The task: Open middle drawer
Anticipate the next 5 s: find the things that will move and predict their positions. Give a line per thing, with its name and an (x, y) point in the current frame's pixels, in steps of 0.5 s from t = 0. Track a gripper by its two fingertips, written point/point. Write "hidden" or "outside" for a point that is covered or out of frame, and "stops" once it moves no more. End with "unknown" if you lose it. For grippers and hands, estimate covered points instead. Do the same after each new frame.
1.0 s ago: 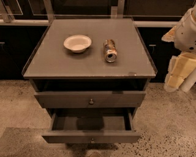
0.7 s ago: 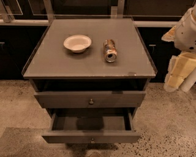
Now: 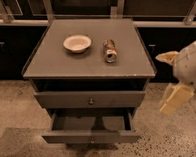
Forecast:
robot gripper: (156, 58)/(161, 115) (136, 76)/(130, 138) (125, 95)/(112, 152) (126, 94)/(112, 146) (128, 94)/(112, 140) (126, 102)/(111, 141) (124, 109)/(109, 142) (120, 114)/(110, 134) (114, 122)/(112, 125) (114, 127)/(113, 130) (114, 132)/(114, 135)

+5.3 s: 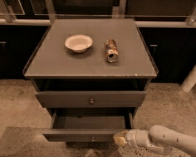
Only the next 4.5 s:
gray drawer with metal knob: (92, 123) (92, 120) (92, 116) (92, 110) (92, 108) stops
robot gripper: (114, 136)/(114, 139) (113, 137)/(113, 139) (111, 131)/(111, 134) (112, 124)/(112, 127) (111, 120)/(112, 122) (111, 118)/(111, 120) (116, 122)/(116, 124) (121, 125)/(121, 127) (121, 124)/(121, 127) (126, 121)/(117, 128)

